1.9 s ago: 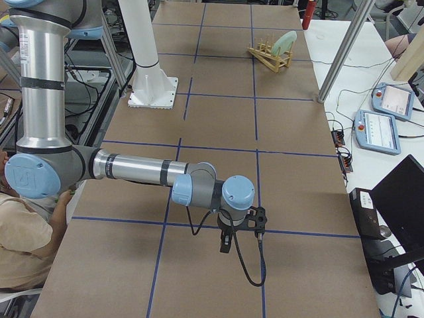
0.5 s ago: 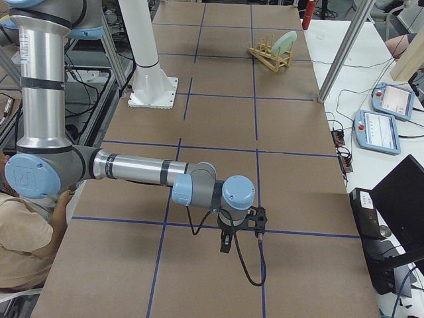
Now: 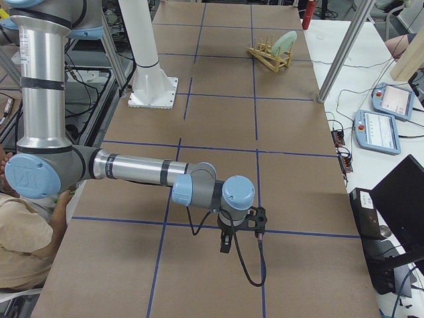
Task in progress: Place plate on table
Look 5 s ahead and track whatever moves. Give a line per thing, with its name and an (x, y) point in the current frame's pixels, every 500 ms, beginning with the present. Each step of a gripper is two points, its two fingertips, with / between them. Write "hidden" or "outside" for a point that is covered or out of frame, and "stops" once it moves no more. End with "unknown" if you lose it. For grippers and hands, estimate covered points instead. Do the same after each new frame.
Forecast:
pale green plate: (284, 44) (284, 44) (284, 44) (284, 44) (284, 44) (284, 44) (280, 42) (275, 39) (269, 36) (245, 57) (231, 67)
right gripper: outside outside (279, 20)/(287, 14) (284, 29)/(291, 22) (286, 33)/(292, 27) (288, 34)/(291, 31) (286, 33)/(288, 31) (281, 30)/(283, 28) (276, 26)/(277, 24) (254, 55)/(255, 53) (241, 71)/(242, 67)

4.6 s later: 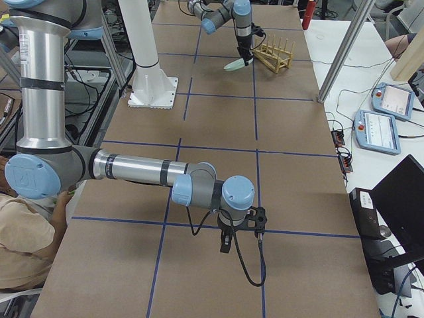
pale green plate: (238, 64) (229, 68) (220, 71) (216, 73) stops
right gripper: (246, 65)/(248, 62) (238, 73)/(240, 69) (230, 81)/(231, 76) outside outside outside outside outside outside outside outside

